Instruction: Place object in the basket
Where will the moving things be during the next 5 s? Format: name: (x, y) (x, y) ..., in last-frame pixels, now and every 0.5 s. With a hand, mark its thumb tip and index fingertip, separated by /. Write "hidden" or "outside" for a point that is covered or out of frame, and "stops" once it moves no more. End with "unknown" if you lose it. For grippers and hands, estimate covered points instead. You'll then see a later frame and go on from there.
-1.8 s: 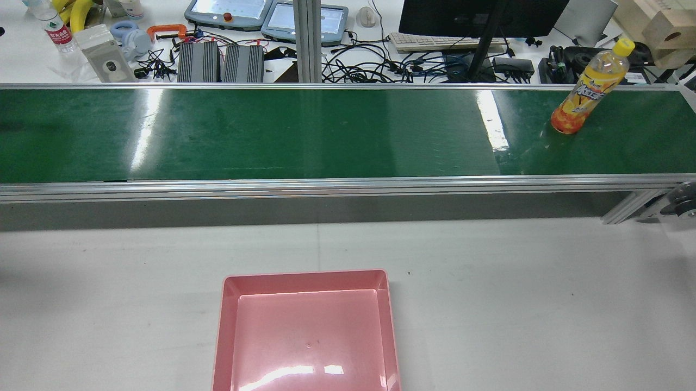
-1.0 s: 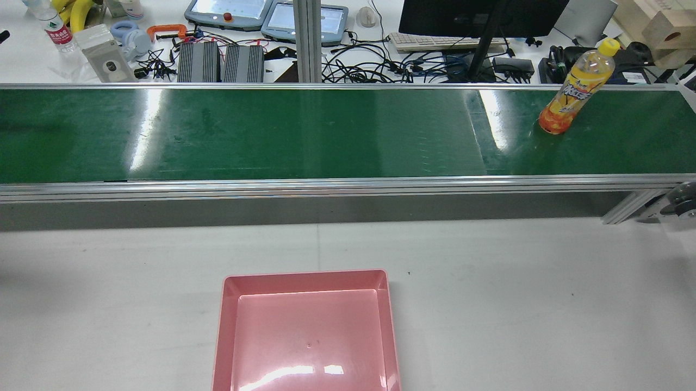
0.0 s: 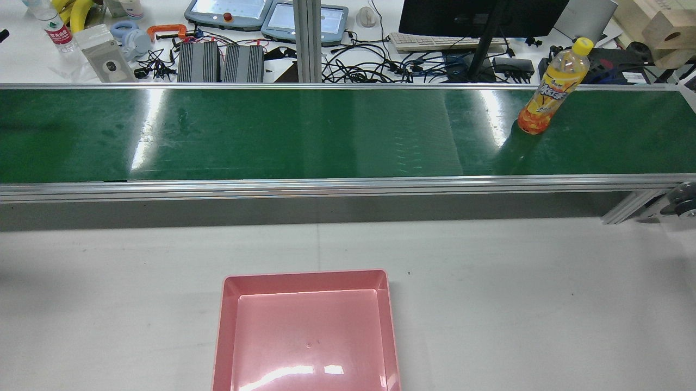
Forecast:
orange drink bottle with yellow cap: (555, 88) (549, 88) (537, 88) (524, 87) (513, 87) (506, 87) (499, 87) (486, 87) (475, 87) (465, 87) (455, 87)

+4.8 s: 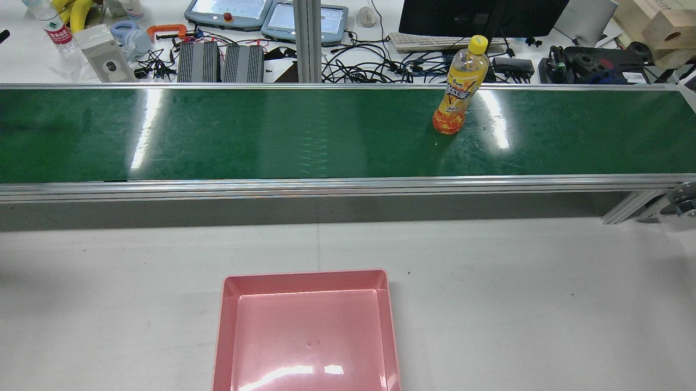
orange drink bottle with yellow cap: (461, 87) (449, 87) (437, 87) (430, 87) (414, 87) (406, 86) (394, 86) (382, 86) (371, 86) (361, 86) (351, 86)

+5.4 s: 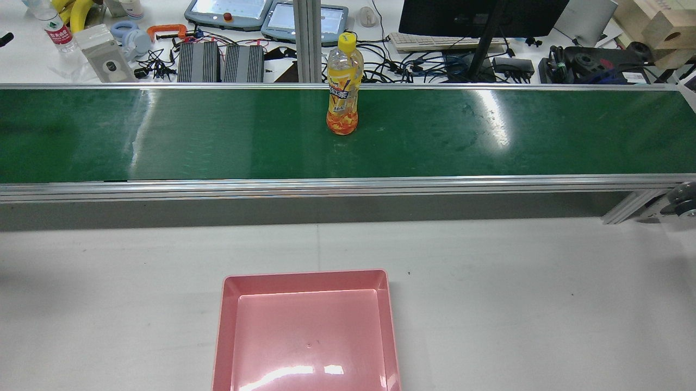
orange drink bottle with yellow cap: (344, 86) (335, 86) (321, 86) (309, 86) (297, 86) (285, 86) (274, 86) (264, 85) (252, 85) (239, 85) (226, 85)
five-fingered robot hand: (0, 61)/(12, 36) (6, 57)/(31, 31) (30, 51)/(58, 25) (47, 46)/(73, 19) (48, 44)/(72, 14) (39, 38)/(74, 11) (53, 35)/(76, 10) (55, 34)/(79, 9) (85, 56)/(106, 29) (128, 61)/(145, 33) (159, 67)/(173, 38)

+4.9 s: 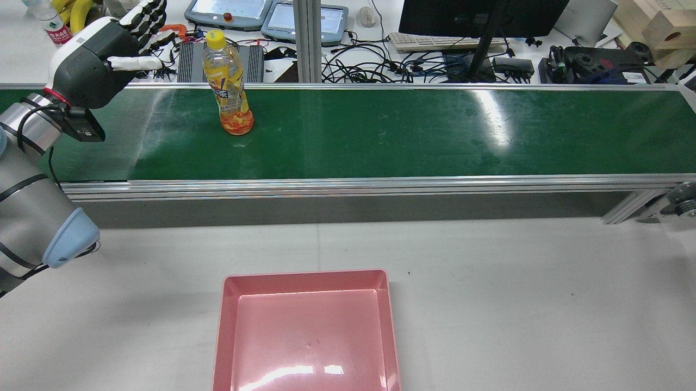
orange drink bottle with yellow cap: (228, 85) (219, 85) (210, 85) (199, 85) (179, 85) (172, 85) (157, 90) (180, 116) (229, 185) (281, 252) (324, 277)
five-fingered robot hand: (160, 64)/(175, 36) (155, 74)/(169, 43) (149, 84)/(162, 51) (156, 94)/(168, 60) (177, 95)/(193, 65) (186, 80)/(188, 41) (177, 80)/(183, 46) (205, 108)/(217, 75) (257, 185)/(274, 145) (302, 263)/(327, 209) (318, 309)/(356, 221)

